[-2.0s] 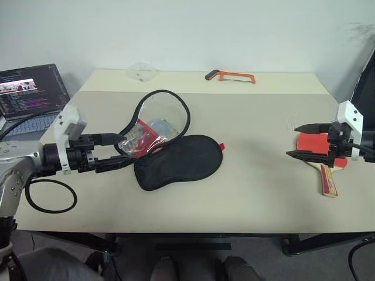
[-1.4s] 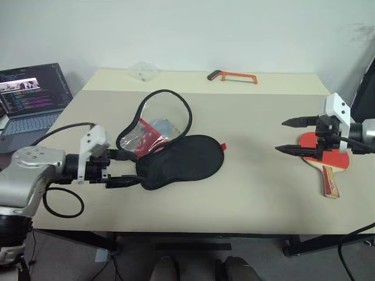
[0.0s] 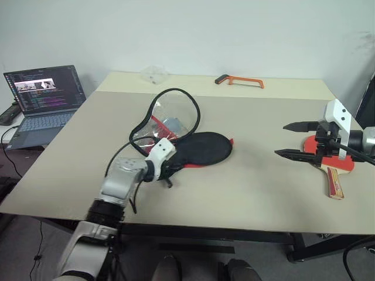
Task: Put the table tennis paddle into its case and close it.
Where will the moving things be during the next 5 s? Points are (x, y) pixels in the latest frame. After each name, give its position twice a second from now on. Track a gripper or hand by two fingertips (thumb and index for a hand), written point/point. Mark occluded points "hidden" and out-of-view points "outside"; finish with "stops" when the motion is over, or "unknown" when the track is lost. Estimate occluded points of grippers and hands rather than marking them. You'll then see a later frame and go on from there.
black and red paddle case: (179, 133) (209, 124) (214, 116) (215, 116) (214, 116) (212, 116) (209, 115) (207, 114) (206, 113) (209, 118) (210, 128)
blue and white plush keychain: (171, 128) (181, 124) (186, 119) (187, 116) (186, 116) (186, 116) (183, 116) (180, 115) (181, 115) (182, 114) (180, 111)
left gripper: (183, 159)/(186, 162) (225, 137)/(228, 140) (231, 128)/(238, 133) (210, 125)/(220, 134) (166, 128)/(173, 140) (148, 135)/(156, 148) (154, 136)/(161, 149) (158, 139)/(165, 152) (158, 140)/(166, 153) (160, 139)/(167, 152) (162, 136)/(169, 149)
right gripper: (282, 128)/(274, 152) (279, 124)/(270, 148) (275, 124)/(268, 149) (270, 122)/(261, 143) (253, 117)/(242, 136) (230, 118)/(224, 138) (222, 122)/(217, 140) (219, 124)/(214, 139) (213, 131)/(210, 139) (224, 134)/(221, 140) (236, 139)/(233, 146)

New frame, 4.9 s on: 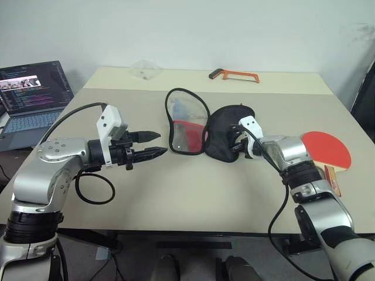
black and red paddle case: (209, 127) (211, 131) (215, 128) (220, 126) (221, 126) (221, 128) (221, 128) (221, 128) (221, 128) (217, 127) (218, 127)
red table tennis paddle: (327, 159) (327, 159) (327, 159) (327, 159) (327, 159) (327, 159) (324, 158) (321, 157) (318, 153) (253, 109) (238, 111)
left gripper: (161, 135)/(168, 149) (166, 137)/(173, 150) (167, 139)/(174, 153) (168, 141)/(174, 155) (169, 141)/(175, 155) (170, 138)/(176, 152) (176, 139)/(181, 153) (182, 140)/(186, 154) (186, 141)/(189, 155) (182, 141)/(187, 155) (180, 143)/(185, 158)
right gripper: (233, 139)/(231, 146) (245, 137)/(243, 143) (250, 133)/(248, 138) (255, 129)/(252, 133) (264, 118)/(258, 129) (281, 97)/(269, 121) (294, 121)/(285, 138) (307, 144)/(300, 155) (320, 162)/(315, 167) (260, 121)/(255, 125) (246, 121)/(241, 125)

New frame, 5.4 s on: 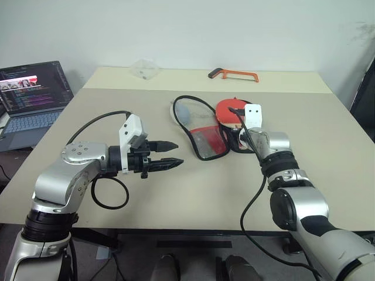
black and red paddle case: (219, 127) (219, 127) (219, 127) (219, 127) (223, 127) (233, 124) (240, 124) (241, 126) (240, 126) (235, 126) (230, 125)
red table tennis paddle: (236, 121) (237, 122) (238, 122) (239, 122) (242, 123) (244, 123) (242, 123) (241, 123) (240, 123) (235, 123) (230, 122)
blue and white plush keychain: (181, 113) (181, 113) (181, 113) (182, 113) (185, 113) (187, 113) (185, 113) (184, 114) (183, 114) (178, 114) (174, 115)
left gripper: (179, 146)/(184, 161) (179, 146)/(184, 161) (179, 143)/(185, 157) (160, 137)/(168, 148) (172, 137)/(179, 143) (207, 124)/(214, 130) (218, 119)/(225, 125) (191, 123)/(200, 133) (174, 130)/(186, 148) (174, 135)/(187, 155) (176, 136)/(189, 155)
right gripper: (244, 129)/(239, 133) (246, 129)/(239, 133) (246, 123)/(232, 131) (257, 126)/(243, 143) (256, 125)/(241, 147) (285, 95)/(263, 114) (311, 75)/(284, 88) (295, 103)/(291, 116) (268, 130)/(277, 144) (248, 134)/(255, 148) (237, 133)/(242, 144)

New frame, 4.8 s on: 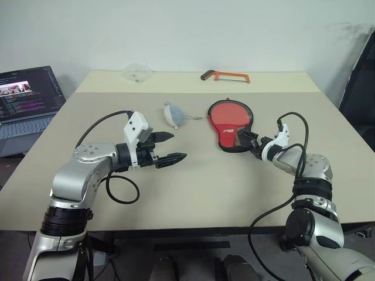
black and red paddle case: (231, 125) (229, 125) (224, 133) (217, 152) (211, 171) (209, 187) (209, 188) (215, 188) (217, 188) (216, 188) (215, 187)
red table tennis paddle: (231, 122) (229, 122) (224, 129) (217, 148) (211, 166) (209, 180) (208, 181) (214, 181) stops
blue and white plush keychain: (174, 115) (173, 115) (174, 116) (178, 118) (183, 122) (189, 137) (189, 137) (197, 136) (200, 136) (198, 132) (197, 128)
left gripper: (175, 135)/(187, 155) (178, 136)/(190, 155) (180, 137)/(192, 157) (180, 138)/(191, 159) (180, 140)/(191, 161) (183, 142)/(192, 163) (186, 140)/(196, 162) (182, 136)/(192, 156) (184, 115)/(196, 132) (192, 120)/(201, 132) (195, 123)/(201, 131)
right gripper: (238, 133)/(244, 146) (235, 135)/(238, 143) (230, 145)/(232, 150) (225, 165)/(226, 172) (220, 186)/(220, 193) (217, 209)/(218, 215) (214, 212)/(215, 218) (261, 188)/(247, 201) (210, 151)/(194, 163) (204, 158)/(190, 169) (202, 160)/(190, 170)

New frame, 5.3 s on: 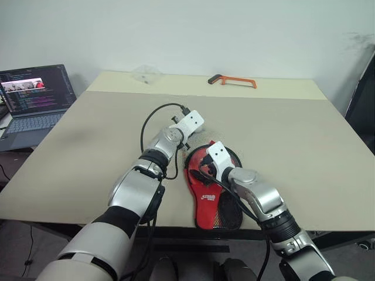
blue and white plush keychain: (196, 126) (210, 121) (225, 120) (240, 119) (238, 124) (228, 126) (221, 124) (220, 122) (217, 122) (215, 122) (211, 124)
white handheld controller: hidden hidden hidden (49, 126) (33, 137) hidden hidden hidden hidden hidden hidden
left gripper: (196, 125)/(200, 130) (209, 120)/(213, 125) (223, 118)/(227, 123) (237, 117)/(241, 122) (235, 120)/(238, 125) (229, 120)/(234, 127) (219, 95)/(228, 114) (203, 89)/(212, 112) (197, 120)/(204, 138) (201, 145)/(211, 158) (205, 166)/(216, 174)
right gripper: (201, 162)/(189, 171) (200, 164)/(189, 173) (200, 166)/(189, 175) (199, 168)/(189, 178) (198, 170)/(187, 180) (195, 168)/(185, 179) (213, 159)/(201, 174) (232, 153)/(222, 172) (238, 138)/(229, 157) (222, 126)/(215, 139) (206, 119)/(200, 129)
human hand: outside outside outside (54, 146)/(69, 122) (32, 159)/(63, 126) outside outside outside outside outside outside

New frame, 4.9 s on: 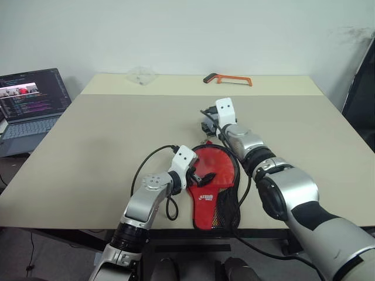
black and red paddle case: (214, 186) (214, 186) (214, 186) (216, 186) (217, 186) (217, 186) (217, 186) (218, 187) (220, 188) (223, 190) (225, 191)
red table tennis paddle: (213, 180) (213, 180) (213, 180) (215, 179) (216, 179) (216, 179) (216, 179) (218, 180) (220, 181) (223, 183) (224, 184)
blue and white plush keychain: (213, 122) (213, 121) (214, 120) (217, 121) (221, 125) (223, 129) (225, 130) (246, 141) (262, 175) (267, 227) (268, 259)
left gripper: (205, 165)/(216, 174) (204, 166)/(214, 175) (203, 166)/(214, 175) (205, 165)/(216, 174) (208, 164)/(219, 174) (218, 164)/(228, 174) (226, 164)/(235, 175) (227, 165)/(236, 176) (229, 167)/(238, 177) (232, 169)/(240, 179) (233, 170)/(241, 181)
right gripper: (210, 115)/(203, 125) (209, 131)/(206, 137) (208, 136)/(205, 140) (218, 134)/(216, 137) (231, 136)/(229, 139) (236, 140)/(233, 143) (239, 140)/(237, 143) (258, 154)/(255, 156) (265, 187)/(262, 190) (266, 232)/(264, 235) (267, 260)/(265, 263)

